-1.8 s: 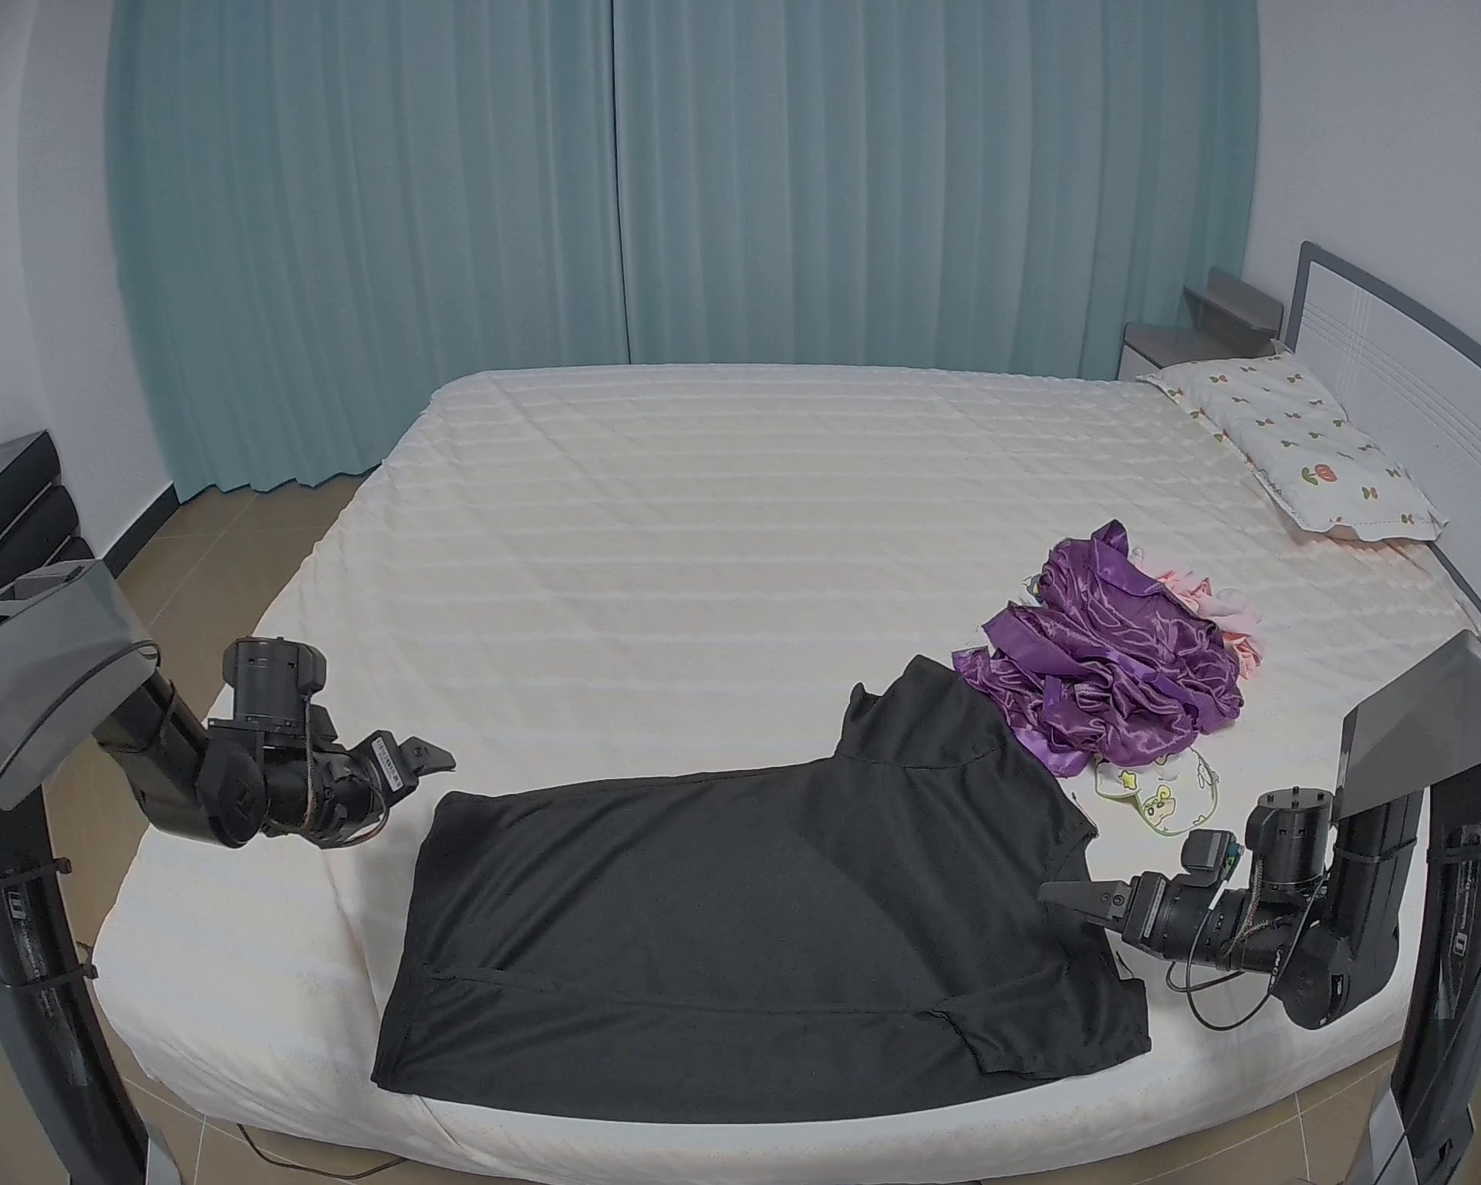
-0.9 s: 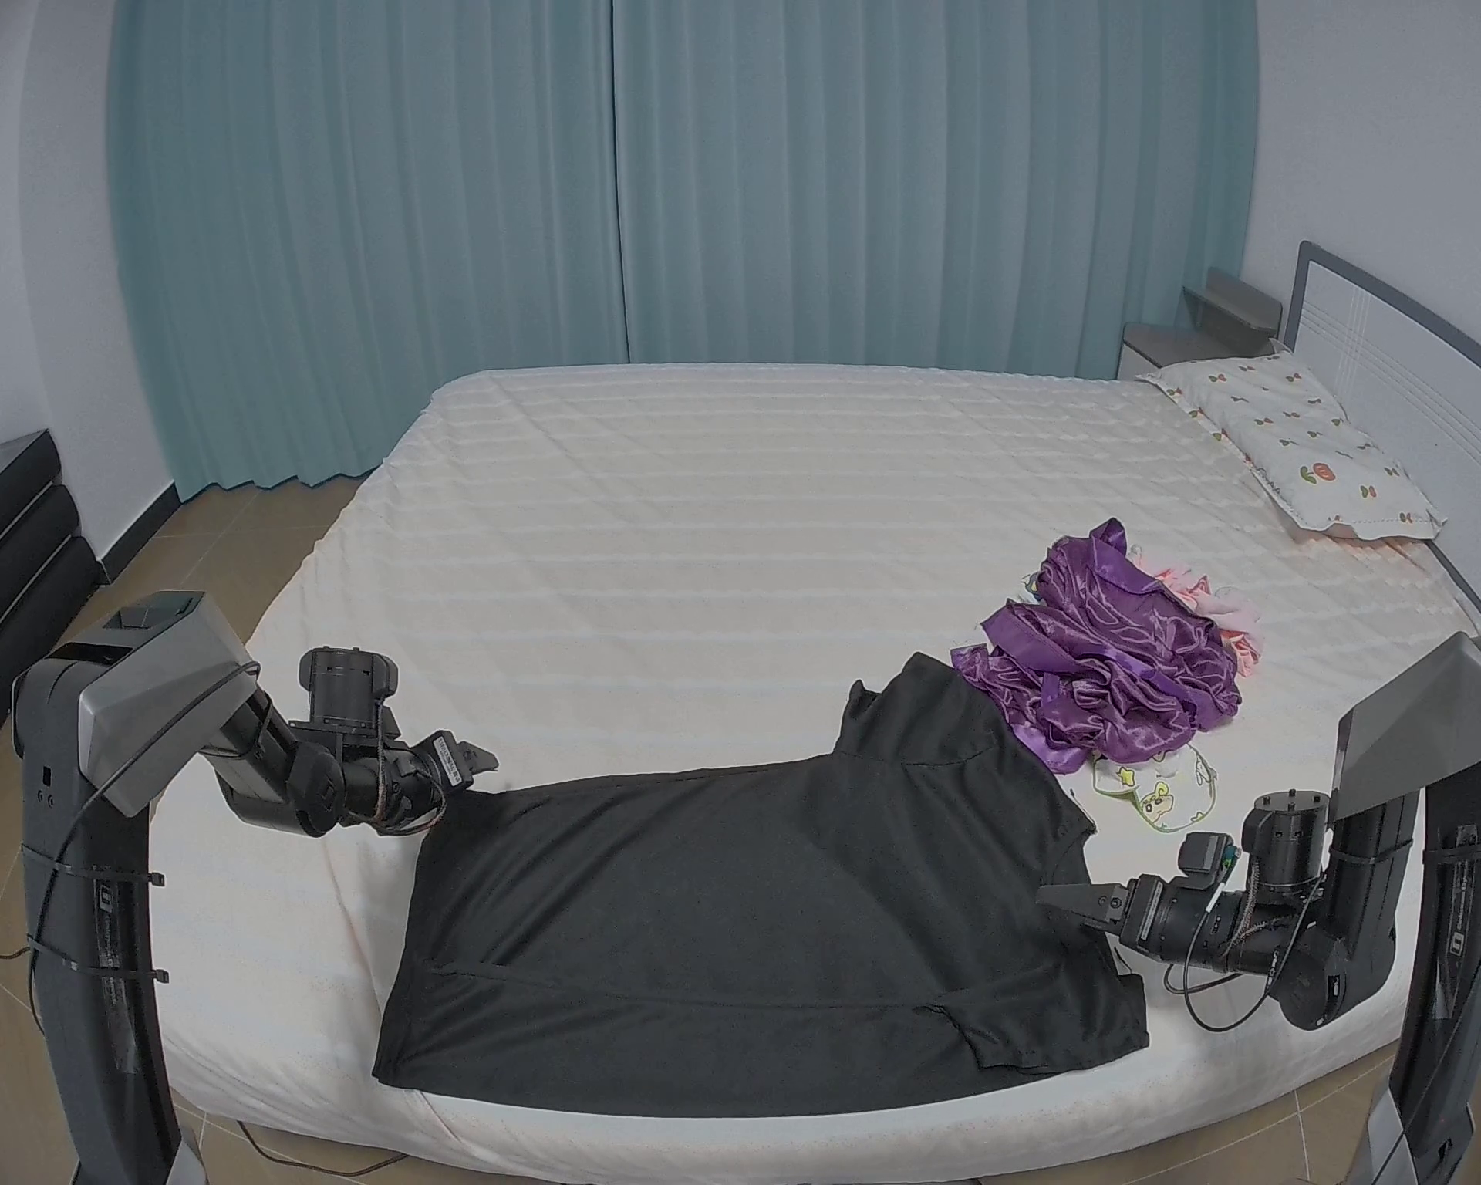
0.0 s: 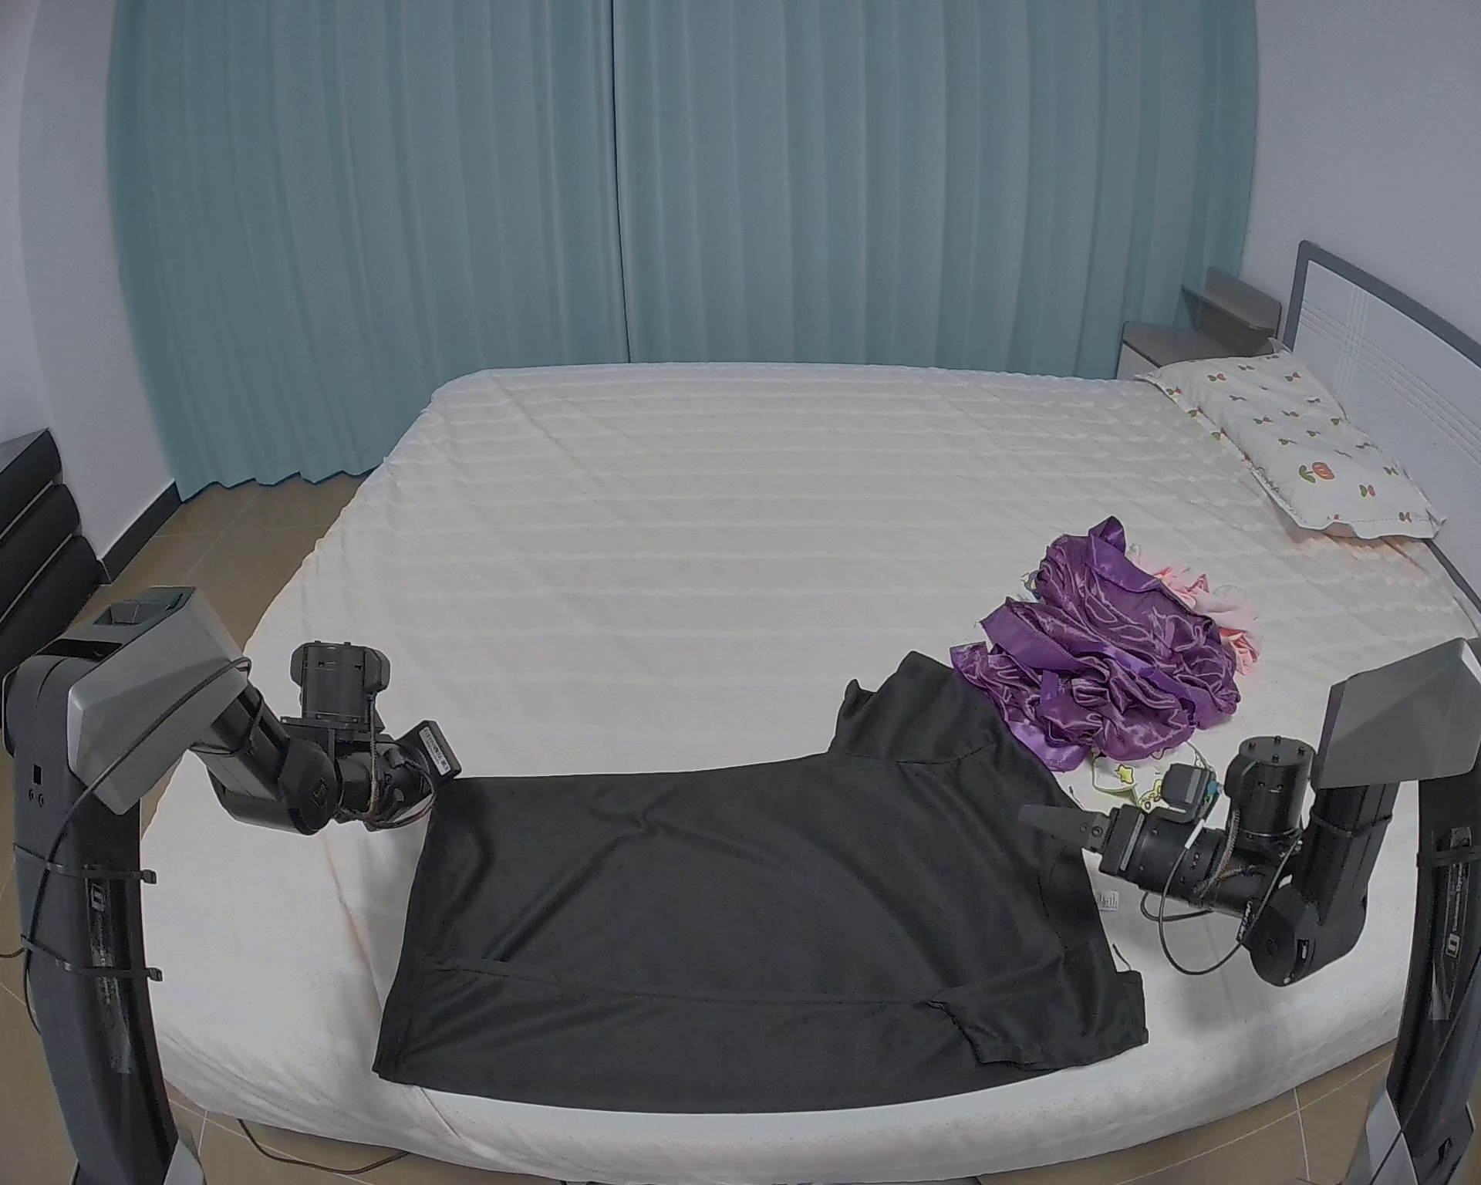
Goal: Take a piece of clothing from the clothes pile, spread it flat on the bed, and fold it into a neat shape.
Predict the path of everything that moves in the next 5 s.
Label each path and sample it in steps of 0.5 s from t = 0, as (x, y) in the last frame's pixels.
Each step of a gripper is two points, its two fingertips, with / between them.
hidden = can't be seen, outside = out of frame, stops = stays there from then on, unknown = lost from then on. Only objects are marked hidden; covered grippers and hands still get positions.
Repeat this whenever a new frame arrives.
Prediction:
robot's left gripper: (445, 774)/(449, 770) (451, 768)/(456, 765) (450, 765)/(454, 762) (449, 767)/(454, 764) (448, 767)/(452, 763) (442, 765)/(446, 761) (432, 746)/(436, 743) (407, 735)/(412, 731) (412, 739)/(416, 736) (410, 755)/(415, 752) (400, 780)/(405, 778)
robot's right gripper: (1022, 797)/(1067, 819) (987, 707)/(1048, 729) (956, 699)/(1029, 708) (947, 699)/(1020, 708) (955, 707)/(1006, 713) (995, 707)/(999, 708) (1025, 684)/(1029, 685) (1052, 668)/(1055, 670) (1081, 677)/(1084, 679) (1081, 687)/(1084, 689) (1086, 721)/(1089, 723)

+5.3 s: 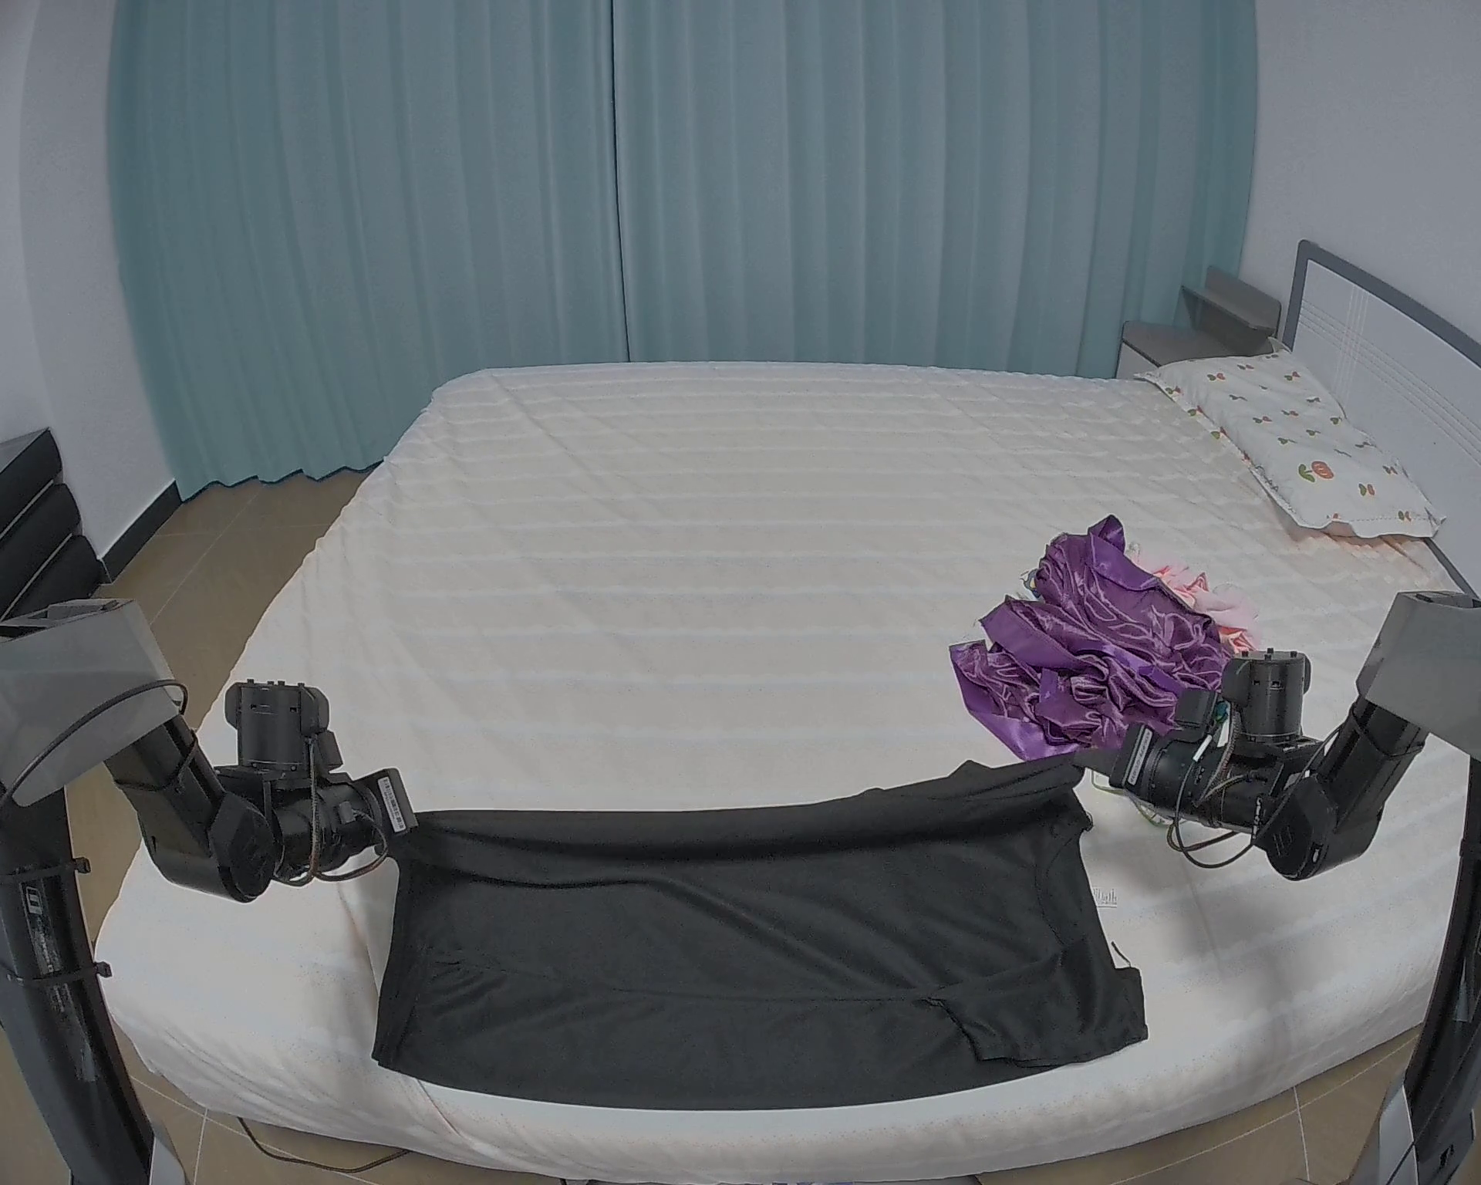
black T-shirt: (752, 944) (758, 956) (762, 966) (765, 972) stops
robot's left gripper: (401, 810)/(406, 808) (400, 837)/(406, 836) (396, 874)/(401, 873) (393, 906)/(399, 905) (395, 937)/(401, 937) (400, 957)/(406, 957) (368, 966)/(456, 968) (320, 949)/(391, 911) (330, 933)/(381, 872) (331, 944)/(382, 883) (333, 950)/(384, 890)
robot's right gripper: (1084, 754)/(1087, 756) (1086, 804)/(1090, 805) (1097, 844)/(1100, 846) (1103, 873)/(1106, 874) (1106, 900)/(1109, 901) (1106, 922)/(1109, 922) (1079, 897)/(1139, 902) (1028, 831)/(1089, 843) (980, 857)/(1048, 868) (1011, 883)/(1015, 883) (1043, 886)/(1046, 887)

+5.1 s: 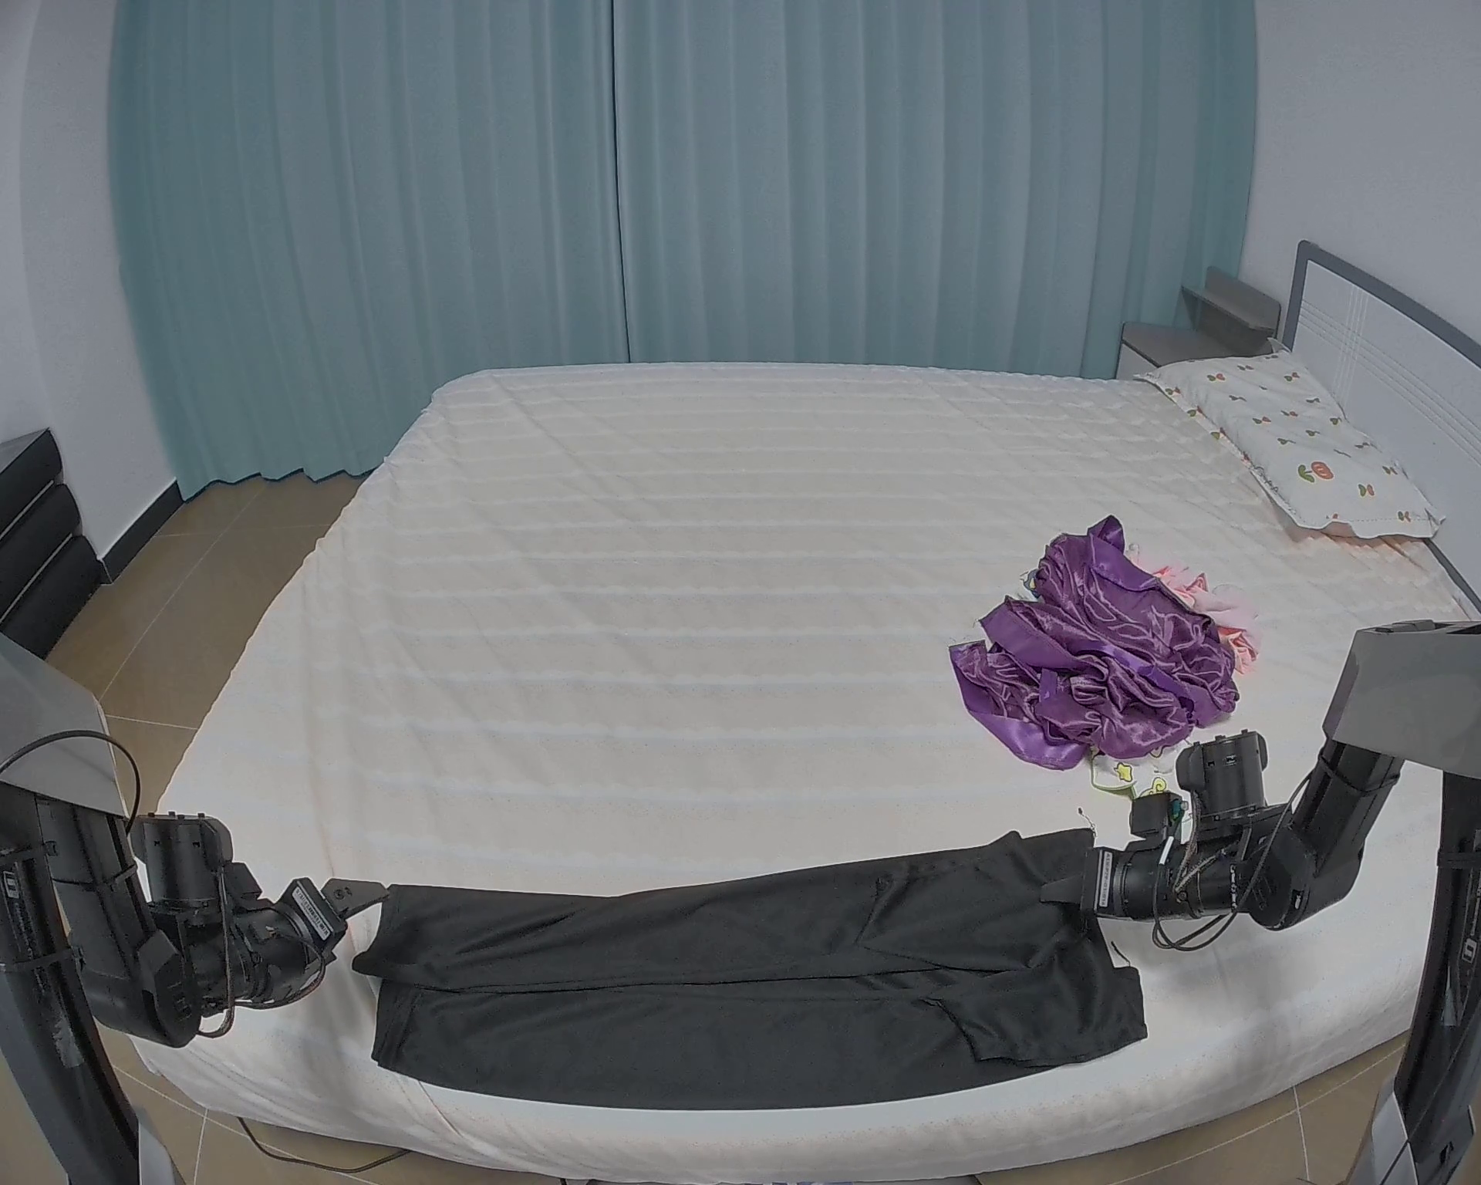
robot's left gripper: (333, 953)/(384, 892) (335, 957)/(386, 897) (336, 947)/(389, 888) (377, 890)/(439, 837) (378, 887)/(450, 847) (394, 898)/(450, 867) (406, 874)/(412, 871) (399, 855)/(404, 851) (367, 879)/(434, 829) (363, 913)/(436, 864) (456, 898)/(529, 837)
robot's right gripper: (1046, 889)/(1049, 889) (1069, 899)/(1072, 899) (1040, 883)/(1104, 898) (1049, 886)/(1112, 906) (1054, 900)/(1112, 923) stops

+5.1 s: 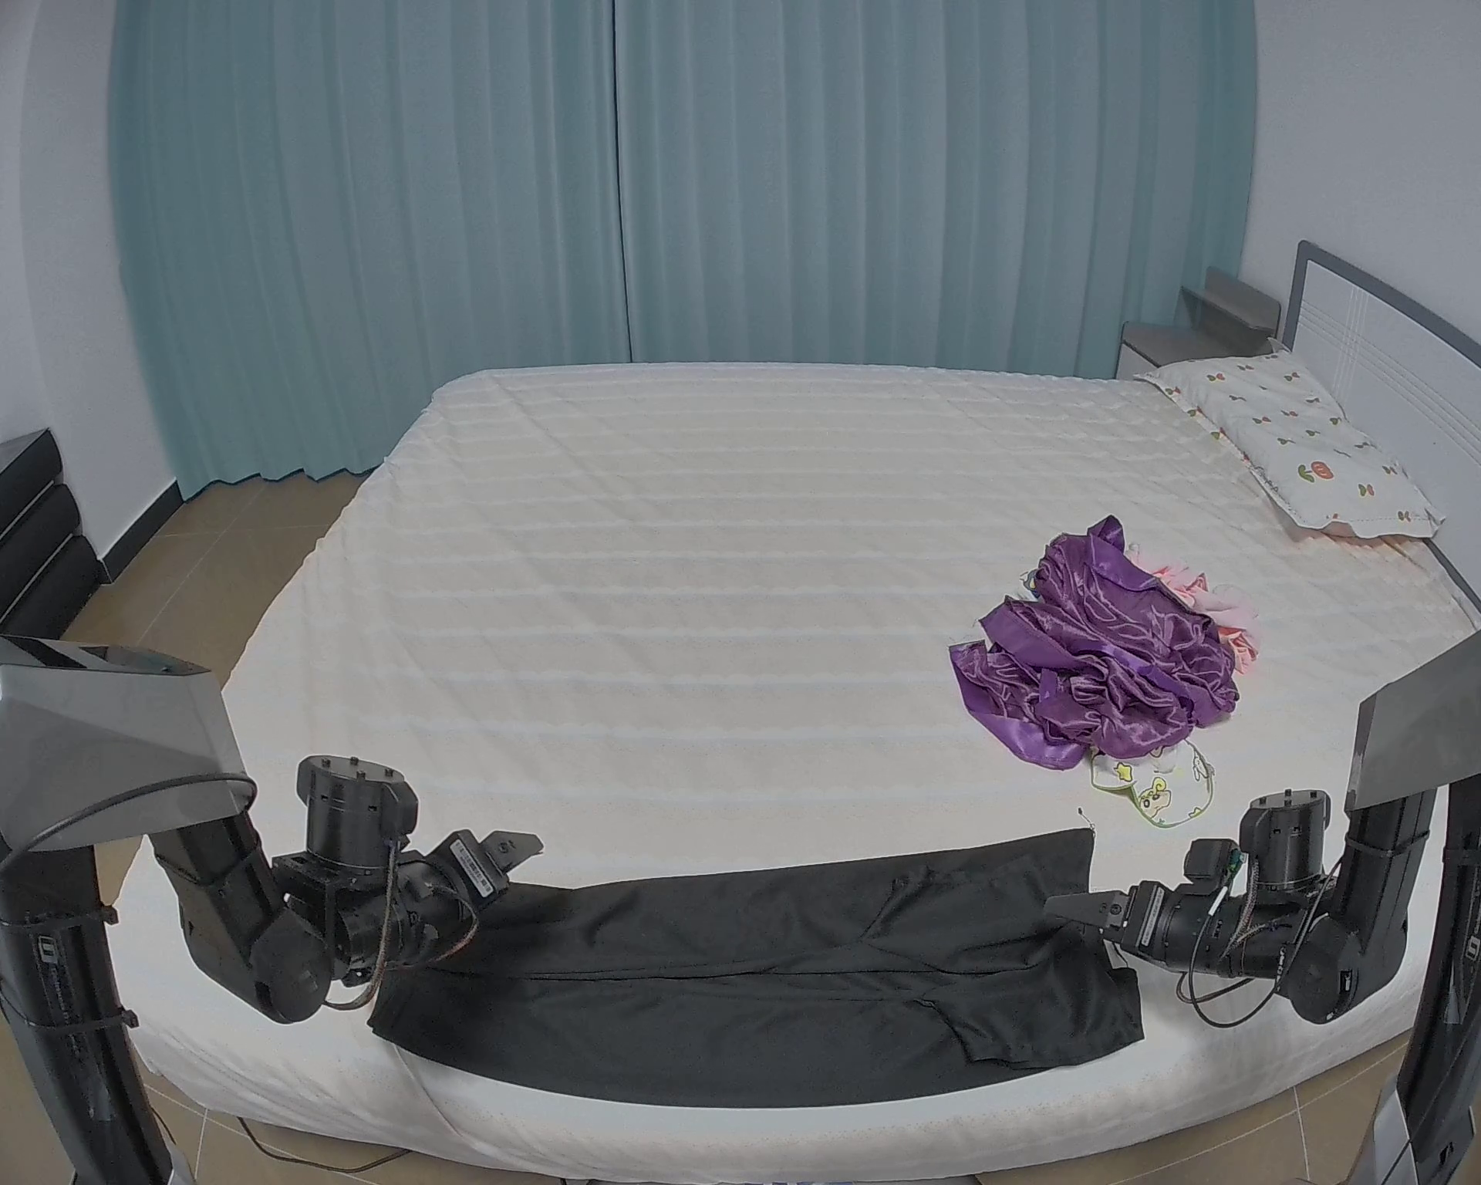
robot's left gripper: (470, 911)/(545, 852) (468, 951)/(549, 898) (381, 956)/(471, 918) (366, 992)/(449, 959) (385, 1018)/(440, 1002) (377, 1030)/(382, 1028) (365, 1046)/(374, 1045) (315, 1035)/(404, 1014) (300, 997)/(380, 964) (300, 989)/(378, 955) (315, 946)/(394, 912)
robot's right gripper: (1051, 899)/(1106, 927) (1050, 903)/(1106, 931) (1052, 907)/(1107, 934) (1049, 912)/(1105, 939) (1049, 913)/(1105, 940) (1049, 914)/(1104, 941) (1049, 914)/(1105, 941) (1074, 892)/(1129, 922) (1077, 926)/(1134, 950) (1109, 962)/(1112, 963) (1085, 960)/(1146, 972)

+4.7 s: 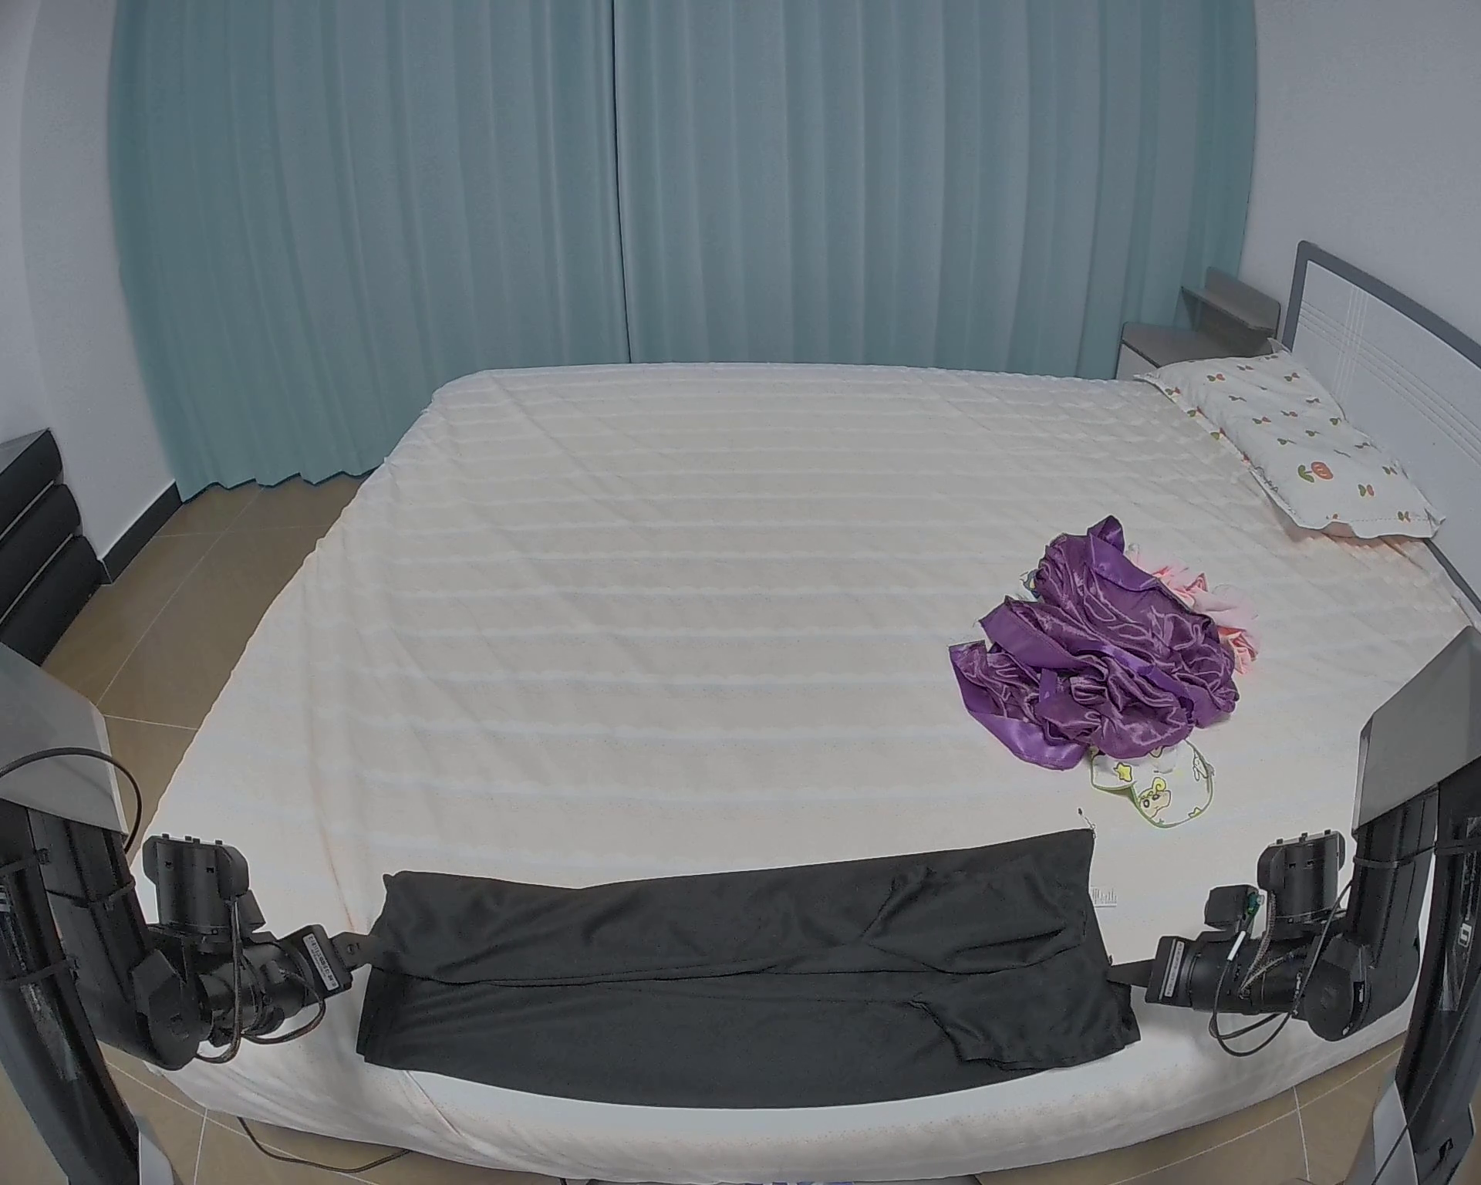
black T-shirt: (754, 977) (754, 977) (754, 977) (754, 977) (754, 977) (754, 977) (754, 976) (754, 975) (754, 972) (754, 957) (754, 947)
robot's left gripper: (300, 977)/(378, 941) (337, 937)/(419, 904) (377, 925)/(462, 907) (383, 936)/(467, 918) (385, 950)/(468, 931) (391, 956)/(473, 945) (423, 958)/(431, 957) (419, 948)/(428, 947) (419, 934)/(427, 932) (419, 928)/(427, 926) (415, 908)/(423, 906)
robot's right gripper: (1111, 969)/(1120, 970) (1090, 940)/(1150, 953) (1094, 930)/(1152, 947) (1091, 930)/(1149, 946) (1089, 932)/(1147, 949) (1088, 932)/(1146, 948) (1088, 931)/(1145, 947) (1088, 926)/(1146, 942) stops

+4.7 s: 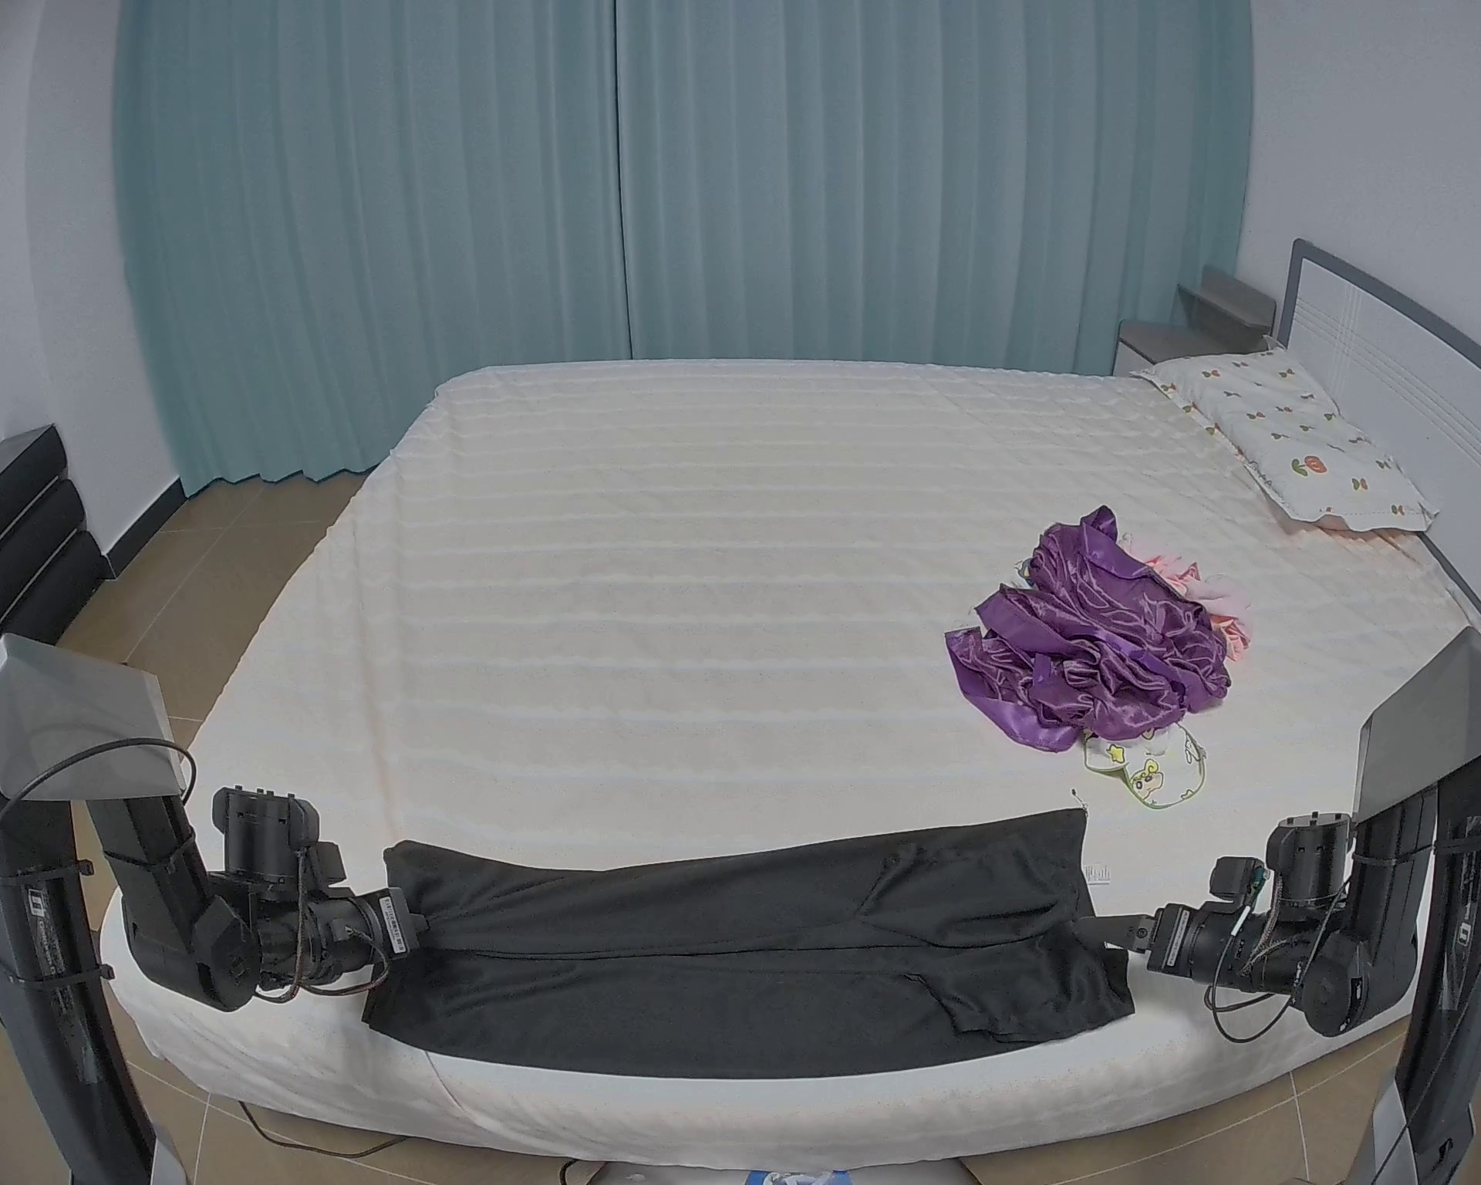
black T-shirt: (754, 951) (754, 944) (754, 937) (754, 939) (754, 941) (756, 942) (762, 942) (755, 942) (706, 944) (629, 944) (572, 944)
robot's left gripper: (418, 925)/(427, 923) (419, 895)/(427, 892) (425, 887)/(434, 884) (395, 910)/(483, 888) (425, 911)/(446, 908) (429, 902)/(437, 902) (466, 894)/(475, 893) (510, 887)/(519, 887) (537, 881)/(547, 881) (573, 871)/(583, 870) (613, 860)/(623, 859)

